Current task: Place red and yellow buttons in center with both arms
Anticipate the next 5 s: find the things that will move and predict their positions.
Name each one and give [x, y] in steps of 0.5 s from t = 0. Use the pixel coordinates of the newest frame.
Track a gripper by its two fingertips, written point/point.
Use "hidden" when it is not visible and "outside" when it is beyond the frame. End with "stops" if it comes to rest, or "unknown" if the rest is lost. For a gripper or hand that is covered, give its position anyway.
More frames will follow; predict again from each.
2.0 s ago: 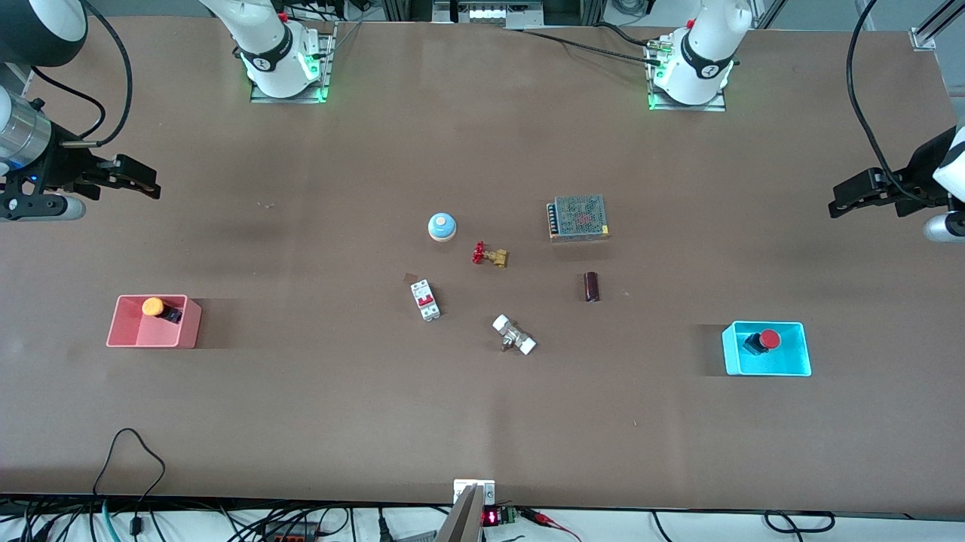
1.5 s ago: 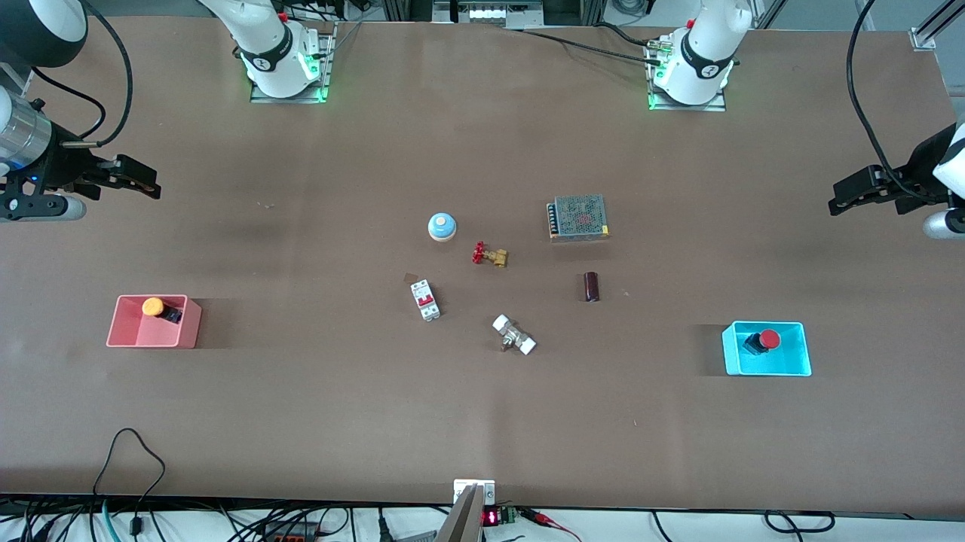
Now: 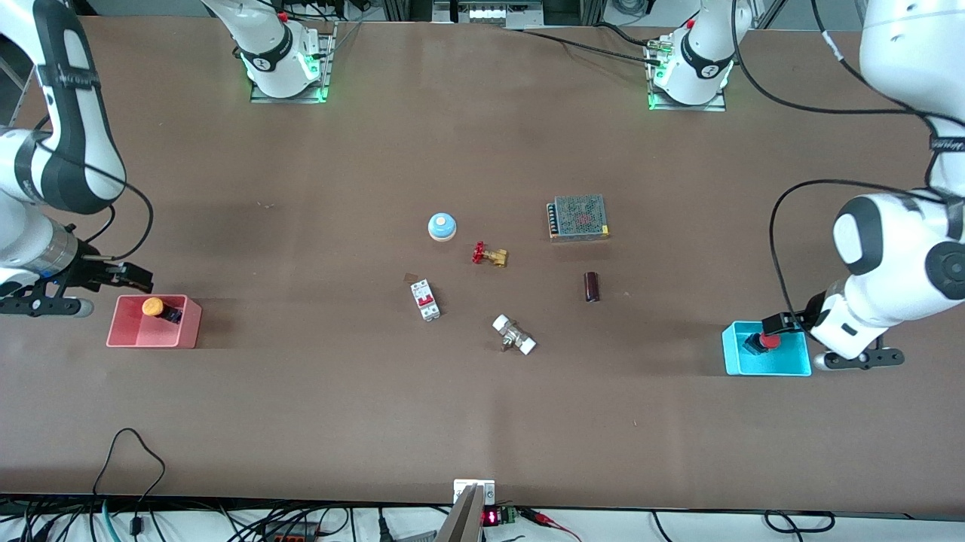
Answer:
yellow push button: [161, 310] [161, 310] [161, 310] [161, 310] [161, 310] [161, 310] [161, 311] [153, 307] [136, 297] [120, 287] [134, 269]
robot's left gripper: [764, 333]/[808, 329] [750, 335]/[792, 332] [744, 338]/[785, 335] [739, 336]/[773, 334] [746, 337]/[763, 336] [748, 338]/[762, 337] [749, 343]/[765, 343] [750, 347]/[768, 347] stops
robot's right gripper: [100, 289]/[147, 291] [107, 308]/[152, 310] [121, 313]/[165, 312] [126, 310]/[169, 308] [131, 309]/[173, 307] [133, 311]/[172, 308] [138, 312]/[169, 309] [144, 312]/[165, 310] [141, 315]/[162, 313] [114, 305]/[137, 303] [103, 264]/[128, 261]

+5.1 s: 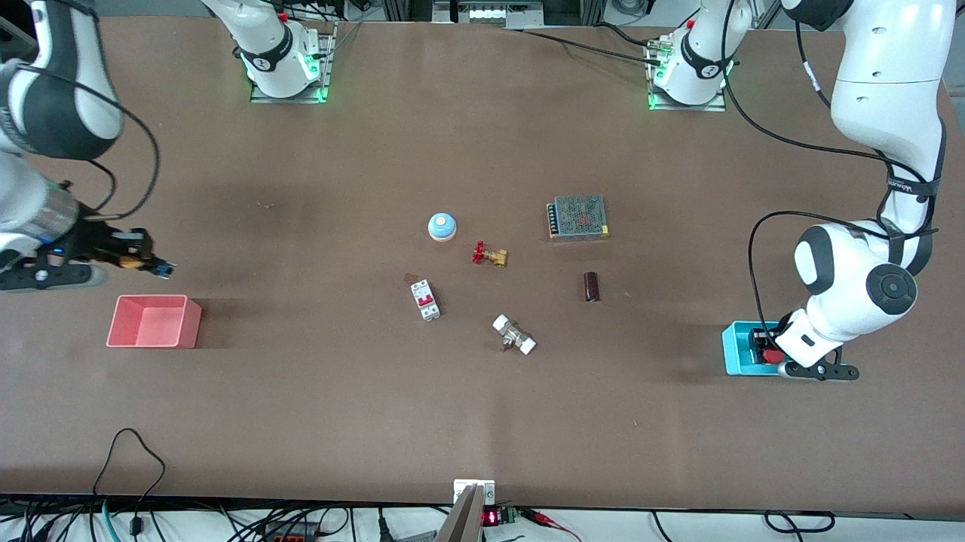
yellow push button: [145, 263] [235, 297] [270, 298] [276, 298] [281, 298] [286, 298] [289, 299] stops
red push button: [766, 354] [766, 354] [788, 357] [746, 324] [700, 289] [669, 266] [666, 268] stops
robot's left gripper: [755, 350]/[770, 351] [756, 350]/[770, 351] [773, 354]/[788, 356] [771, 301]/[788, 303] [668, 256]/[683, 258] [658, 263]/[672, 265] [653, 270]/[666, 271] [649, 271]/[673, 274] [667, 276]/[710, 281] [764, 277]/[813, 276] [807, 245]/[863, 243]
robot's right gripper: [126, 263]/[151, 261] [220, 297]/[242, 296] [258, 298]/[278, 298] [265, 297]/[285, 296] [271, 299]/[290, 298] [273, 301]/[292, 300] [273, 301]/[293, 299] [273, 301]/[296, 299] [269, 301]/[299, 299] [259, 306]/[301, 303] [193, 262]/[244, 264]

